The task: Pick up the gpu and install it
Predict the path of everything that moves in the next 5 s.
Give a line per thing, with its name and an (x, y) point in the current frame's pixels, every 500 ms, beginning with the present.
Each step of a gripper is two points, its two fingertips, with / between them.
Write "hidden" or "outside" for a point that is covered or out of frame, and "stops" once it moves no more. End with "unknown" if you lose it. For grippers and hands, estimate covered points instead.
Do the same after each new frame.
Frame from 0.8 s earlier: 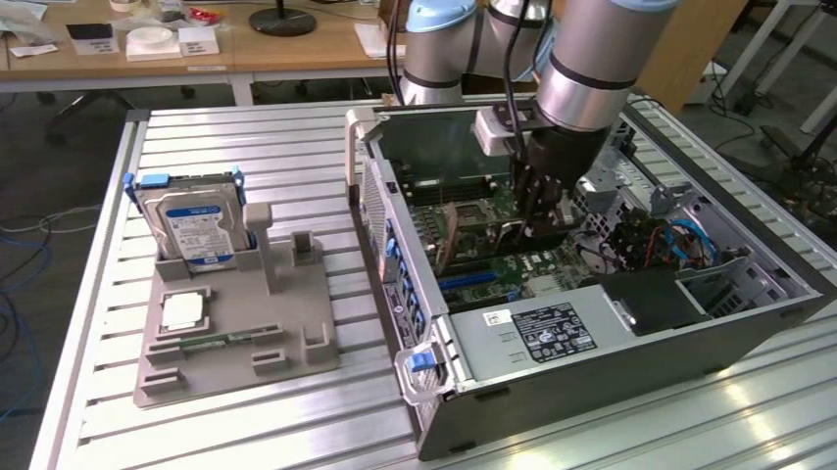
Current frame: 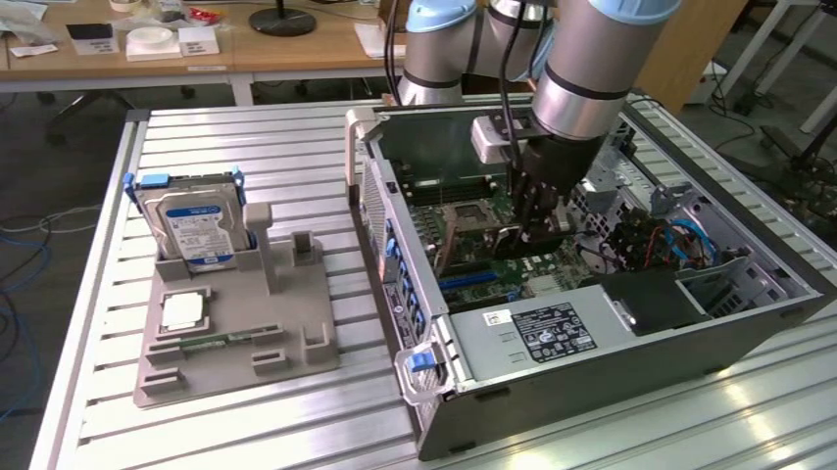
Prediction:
graphics card with metal bracket: (497, 248) (495, 249) (492, 252) (490, 253) (488, 254) (484, 256) (482, 257) (480, 258) stops
gripper: (514, 235)/(519, 246) (512, 236)/(517, 247) (508, 239)/(513, 249) (507, 240)/(512, 251) (503, 241)/(508, 252) (500, 243)/(505, 253) (499, 244)/(503, 255) stops

